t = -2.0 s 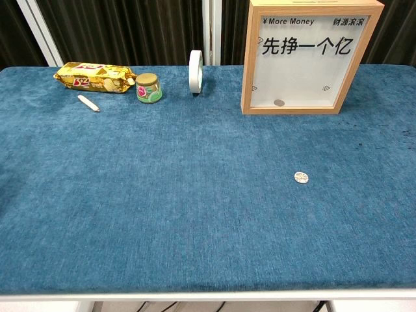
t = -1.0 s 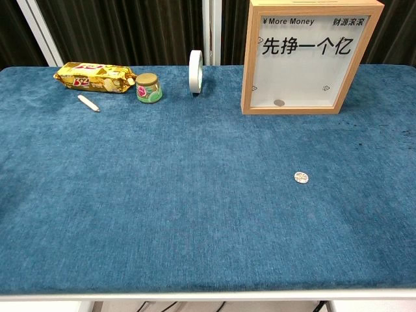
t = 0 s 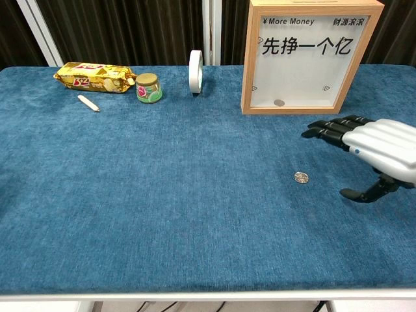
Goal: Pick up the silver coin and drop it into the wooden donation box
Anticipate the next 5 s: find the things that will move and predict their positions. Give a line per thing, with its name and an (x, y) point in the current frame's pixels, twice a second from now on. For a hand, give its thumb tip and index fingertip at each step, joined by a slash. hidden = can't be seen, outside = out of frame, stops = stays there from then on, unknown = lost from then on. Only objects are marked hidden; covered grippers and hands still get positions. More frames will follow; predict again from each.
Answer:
silver coin: (301, 177) (301, 177) (301, 177) (301, 177) (302, 177) (302, 177) (303, 177) (313, 180) stops
white and black robot hand: (341, 192)/(303, 135) (328, 190)/(300, 160) (320, 192)/(298, 170) (316, 191)/(296, 172) (315, 189)/(298, 174) (313, 187)/(299, 174) (313, 186)/(300, 175) (313, 182)/(311, 179) stops

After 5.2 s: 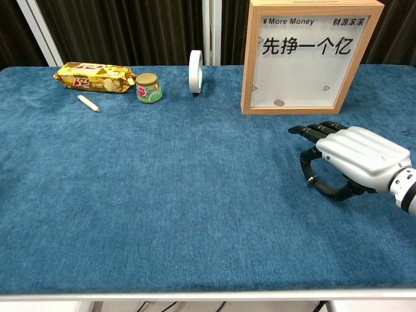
silver coin: (312, 181) (313, 181) (318, 168) (338, 100) hidden hidden hidden (324, 0) (322, 0) (306, 60) (295, 101)
white and black robot hand: (315, 183)/(311, 179) (316, 183)/(311, 179) (320, 169)/(316, 165) (341, 103)/(335, 96) outside outside outside (327, 1)/(323, 0) (326, 2)/(322, 0) (326, 3)/(321, 0) outside

